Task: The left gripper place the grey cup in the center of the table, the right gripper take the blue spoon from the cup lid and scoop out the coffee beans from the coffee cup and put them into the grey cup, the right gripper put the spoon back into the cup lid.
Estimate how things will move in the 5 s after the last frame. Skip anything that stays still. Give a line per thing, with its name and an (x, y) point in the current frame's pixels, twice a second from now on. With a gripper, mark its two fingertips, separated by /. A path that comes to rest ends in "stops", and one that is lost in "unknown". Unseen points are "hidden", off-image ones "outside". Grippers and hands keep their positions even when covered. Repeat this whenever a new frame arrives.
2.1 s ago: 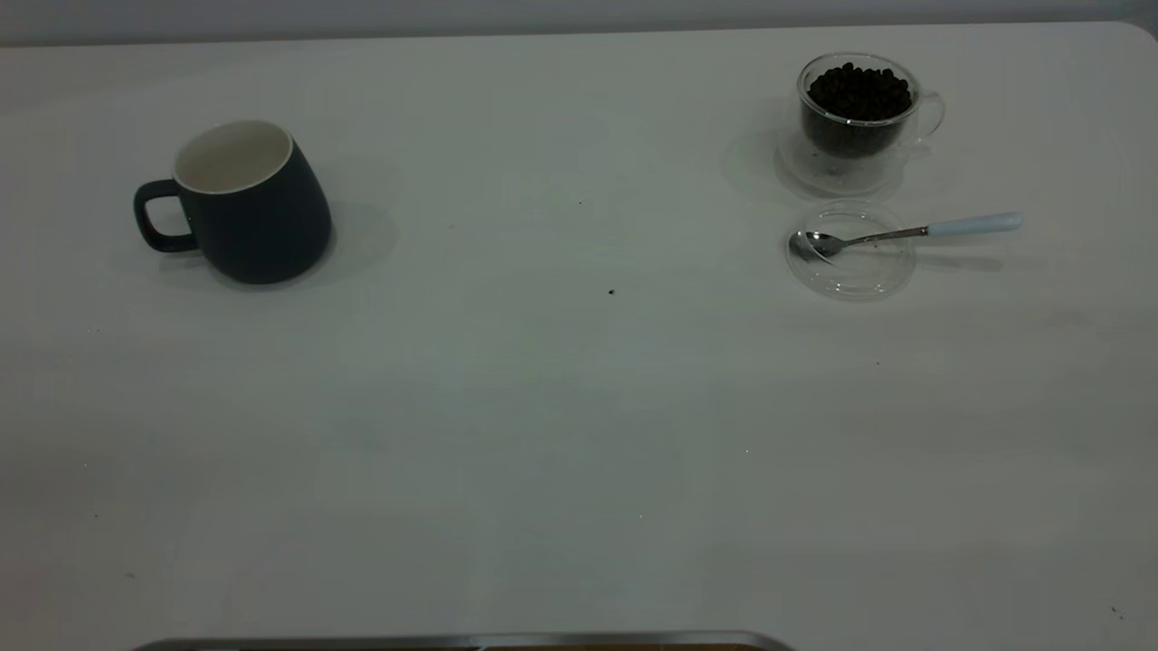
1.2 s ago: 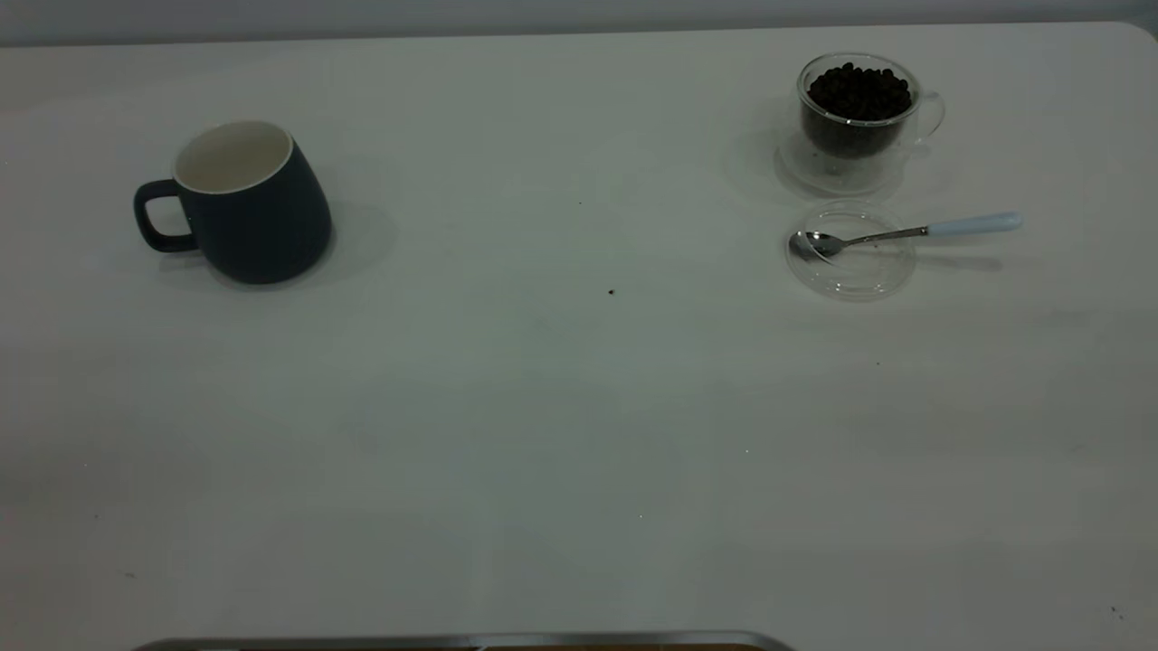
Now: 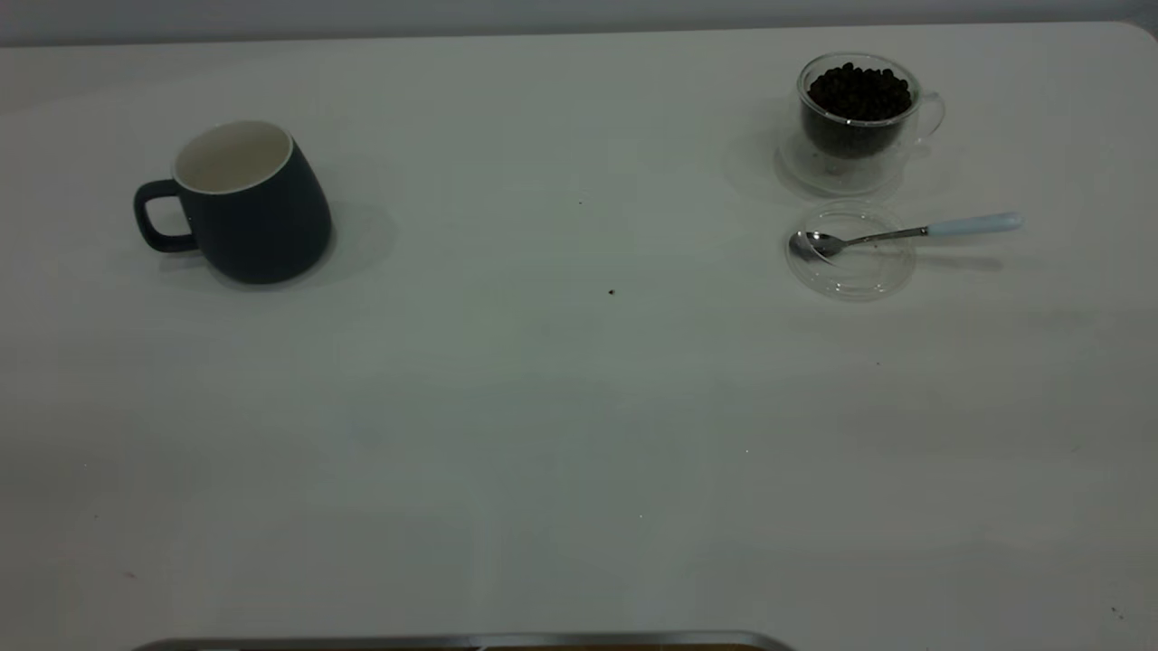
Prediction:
dark grey mug: (242, 203) (242, 203) (242, 203) (242, 203) (242, 203) (251, 203) (281, 206) (372, 201) (475, 195) (541, 192) (541, 192)
robot's left gripper: outside outside outside outside/(57, 74) (95, 120)/(123, 166) (142, 154)/(147, 209) (214, 180)/(192, 239) (343, 154)/(324, 217) (476, 152)/(464, 217) (462, 113)/(458, 177) outside

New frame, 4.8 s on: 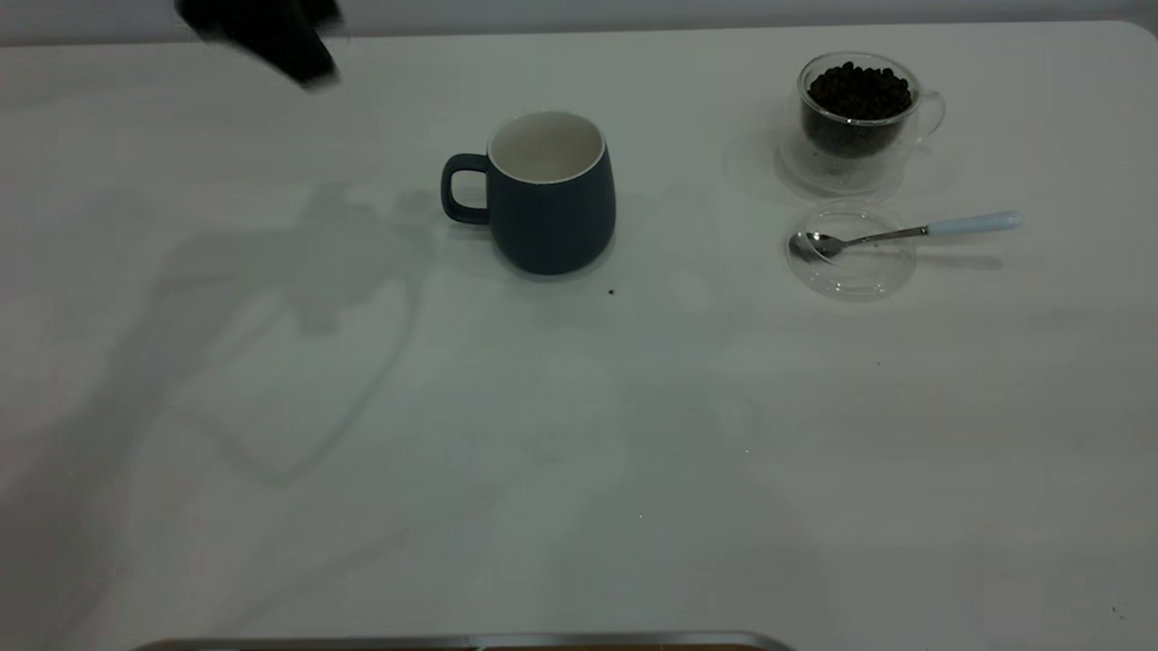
robot's left gripper: (344, 20)/(340, 78) outside outside outside outside outside stops
robot's right gripper: outside outside outside outside outside outside outside outside outside outside/(1140, 14) (1055, 75)/(1101, 114)

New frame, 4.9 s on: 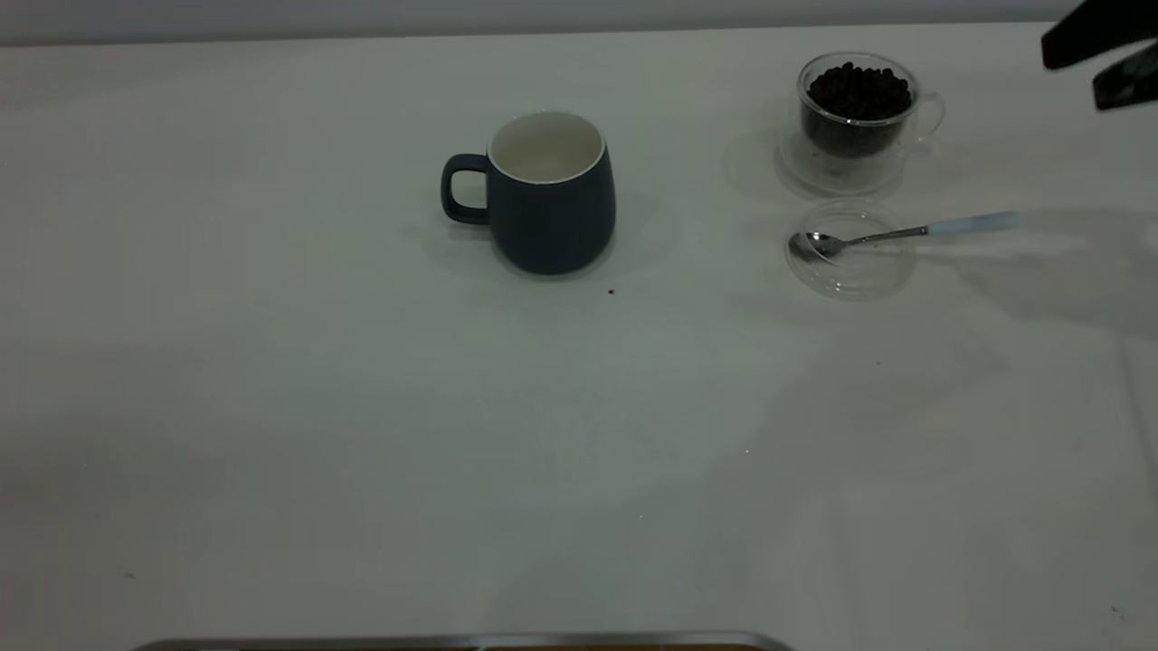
blue-handled spoon: (905, 233) (905, 233) (905, 233) (905, 233) (905, 233) (918, 210) (931, 186) (905, 26) (939, 37) (936, 68) (942, 75)
robot's right gripper: (1060, 54)/(1110, 94) (1066, 153)/(1099, 196) (1021, 200)/(1045, 246) (1001, 199)/(1019, 245) (945, 213)/(963, 257) (944, 224)/(955, 251) (973, 210)/(976, 217) outside/(1039, 4) (998, 26)/(1004, 32) (981, 60)/(986, 66) (996, 67)/(1001, 74)

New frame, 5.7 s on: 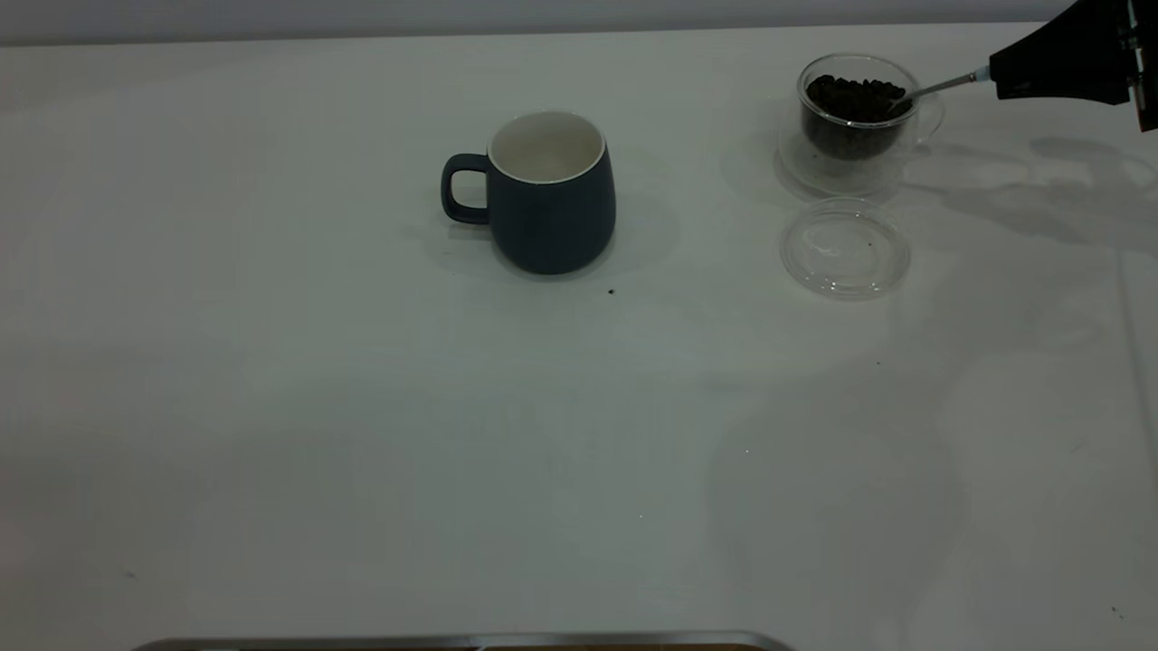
blue-handled spoon: (952, 83) (945, 57) (972, 49) (973, 38) (940, 24) (845, 28) (738, 38) (667, 60) (644, 69) (625, 77) (610, 4)
spoonful of coffee beans: (863, 99) (853, 75) (879, 67) (880, 55) (846, 43) (752, 50) (648, 65) (577, 90) (558, 105) hidden hidden
robot's right gripper: (1004, 80)/(1008, 89) (1000, 52)/(1002, 63) (1025, 48)/(1027, 59) (1034, 38)/(1036, 49) (1011, 20)/(1013, 32) (906, 24)/(909, 35) (793, 29)/(797, 40) (719, 47)/(723, 57) (688, 55)/(693, 64) (674, 69)/(679, 72) outside

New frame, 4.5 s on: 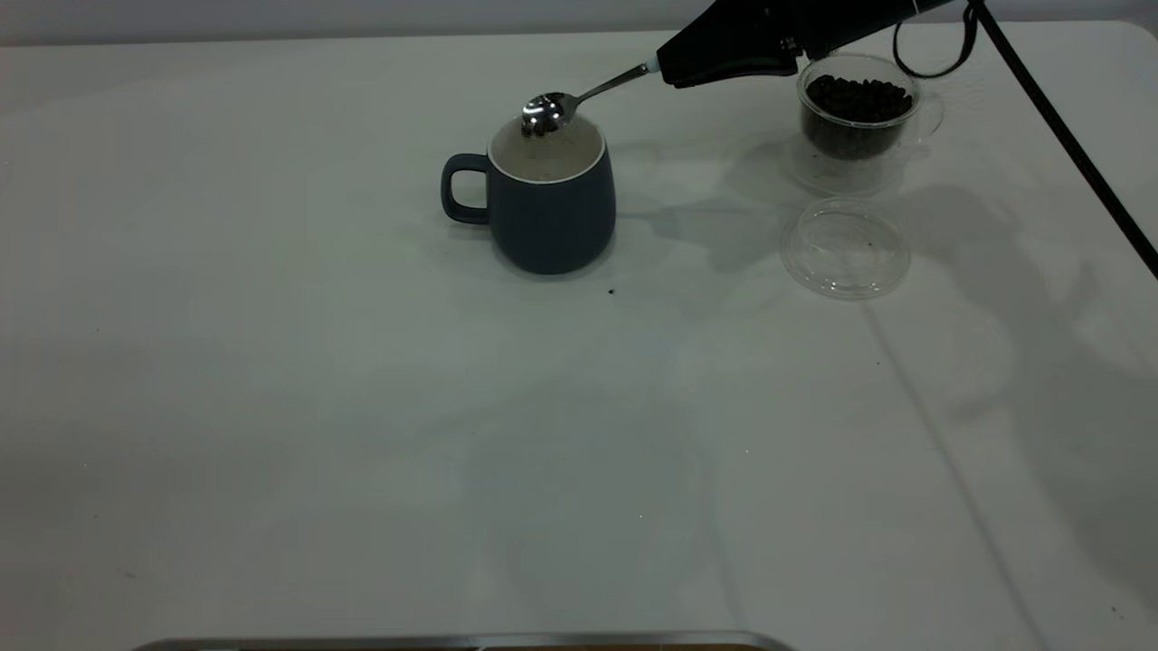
blue-handled spoon: (624, 78) (610, 4) hidden (943, 114) (934, 170) (925, 200) (928, 208) (923, 210) (913, 213) (903, 215) (901, 230)
robot's right gripper: (673, 68)/(678, 71) outside outside (1039, 46)/(1043, 50) (997, 167)/(1002, 174) (969, 202)/(974, 209) (975, 210)/(981, 217) (965, 212)/(971, 219) (955, 213)/(962, 220) (950, 210)/(959, 221) (946, 205)/(973, 232)

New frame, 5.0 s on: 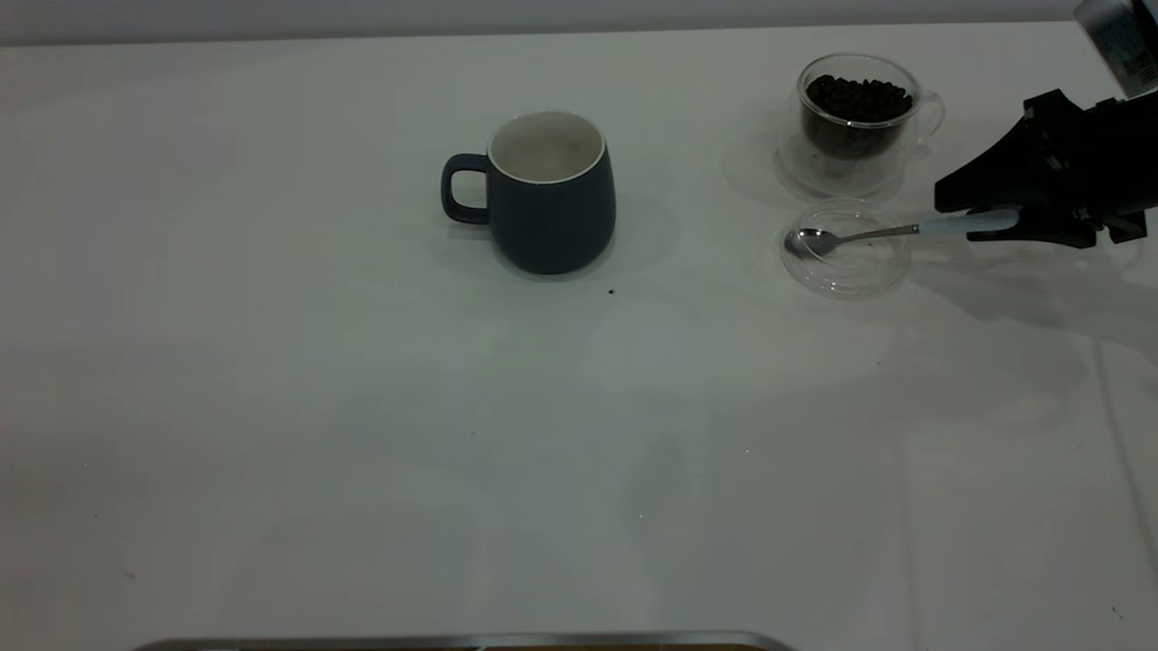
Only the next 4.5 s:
robot's right gripper: (946, 203)/(975, 232) (949, 170)/(986, 209) (974, 137)/(1017, 170) outside outside outside outside outside outside outside

